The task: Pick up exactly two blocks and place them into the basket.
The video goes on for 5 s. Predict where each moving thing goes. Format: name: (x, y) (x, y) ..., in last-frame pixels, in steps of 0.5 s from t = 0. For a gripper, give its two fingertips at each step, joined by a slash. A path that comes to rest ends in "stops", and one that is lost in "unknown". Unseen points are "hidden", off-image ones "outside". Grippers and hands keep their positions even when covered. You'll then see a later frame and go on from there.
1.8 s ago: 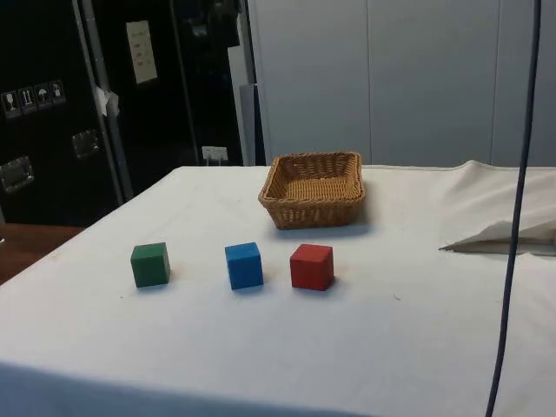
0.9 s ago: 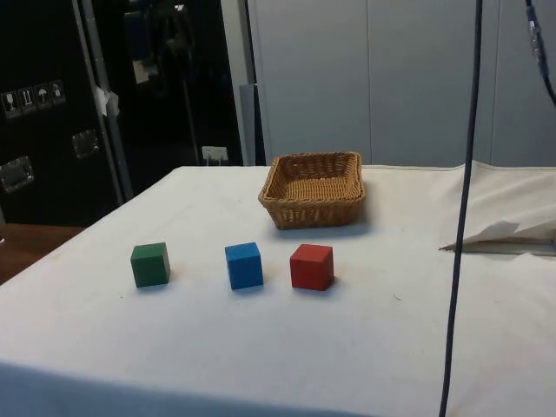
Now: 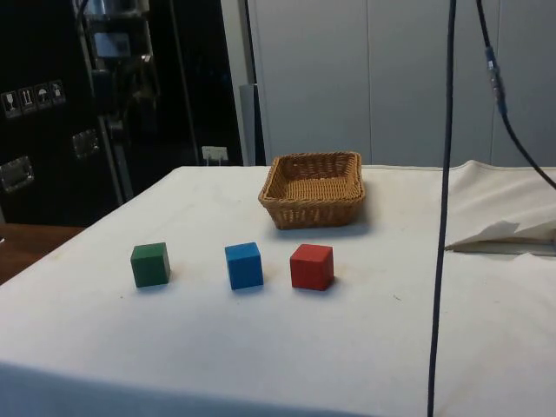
green block: (150, 265) (150, 265) (150, 265) (150, 265) (150, 265) (150, 265) (150, 266) (151, 251) (153, 220) (157, 196) (165, 174)
black two-finger gripper: (120, 142)/(152, 127) (110, 178)/(142, 158) (114, 217)/(136, 193) (124, 255)/(142, 228) (132, 268)/(148, 240) (135, 272)/(149, 246) (137, 275)/(150, 252) (140, 261)/(151, 242) (142, 228)/(155, 211) (145, 204)/(160, 188) (152, 180)/(170, 166)

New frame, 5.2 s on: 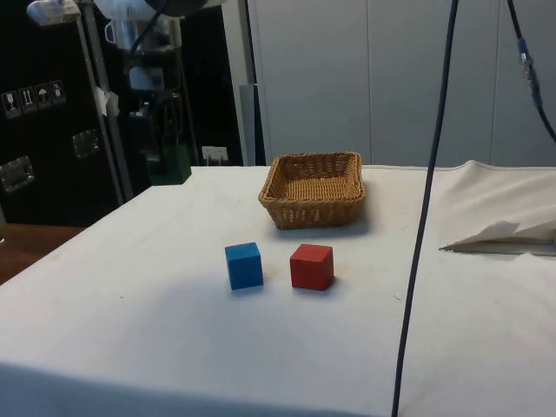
green block: (169, 165) (171, 162) (190, 160) (217, 158) (244, 155) (268, 153) (286, 152) (303, 163) (312, 177) (314, 184) (314, 184)
black two-finger gripper: (156, 171)/(175, 157) (157, 169)/(179, 155) (178, 165)/(197, 152) (207, 163)/(223, 150) (236, 160)/(249, 148) (260, 158)/(272, 146) (278, 158)/(289, 146) (295, 169)/(305, 157) (305, 182)/(313, 166) (306, 180)/(312, 163) (303, 167)/(307, 152)

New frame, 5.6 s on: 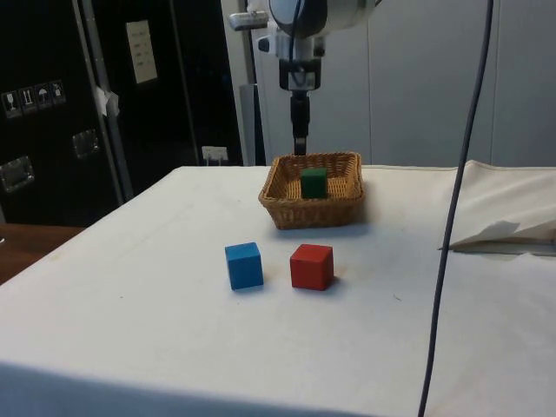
black two-finger gripper: (300, 153)/(301, 139) (295, 146)/(294, 132) (286, 146)/(284, 131) (272, 145)/(270, 131) (260, 152)/(258, 137) (248, 159)/(245, 142) (237, 186)/(234, 166) (229, 211)/(226, 188) (228, 232)/(224, 207) (228, 258)/(222, 229) (234, 277)/(222, 247)

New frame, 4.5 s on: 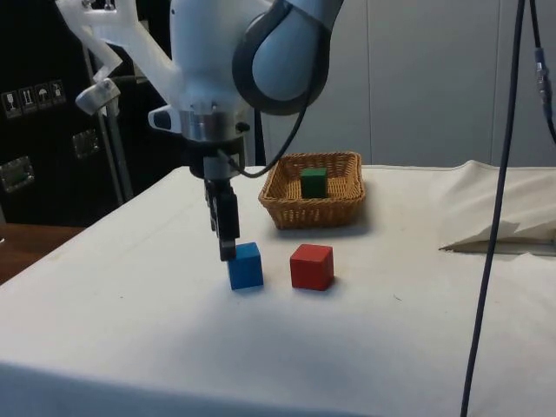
blue block: (244, 266) (244, 266) (244, 266) (244, 266) (244, 266) (242, 265) (239, 254) (236, 237) (233, 221) (233, 210) (240, 199)
black two-finger gripper: (228, 258)/(222, 229) (234, 277)/(222, 247) (244, 278)/(228, 248) (245, 277)/(229, 248) (249, 274)/(233, 245) (248, 270)/(235, 246) (244, 259)/(234, 239) (239, 243)/(233, 223) (234, 226)/(231, 208) (233, 215)/(232, 198) (240, 203)/(240, 188)

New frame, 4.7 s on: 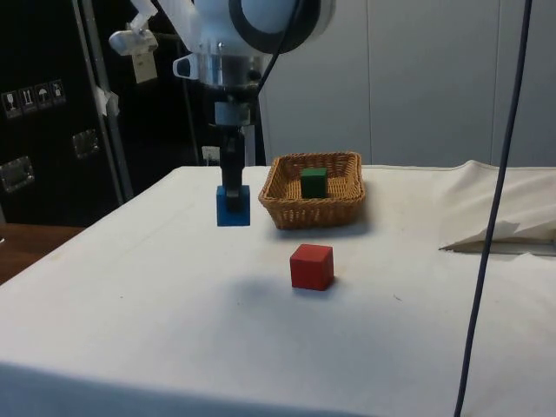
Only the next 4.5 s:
blue block: (233, 206) (245, 195) (258, 184) (272, 177) (286, 172) (300, 178) (306, 188) stops
black two-finger gripper: (233, 210)/(233, 194) (245, 198)/(245, 183) (258, 187)/(257, 174) (272, 181)/(271, 168) (286, 175)/(286, 163) (299, 182)/(299, 170) (304, 189)/(304, 173) (300, 186)/(301, 169) (287, 177)/(290, 160) (269, 165)/(273, 148)

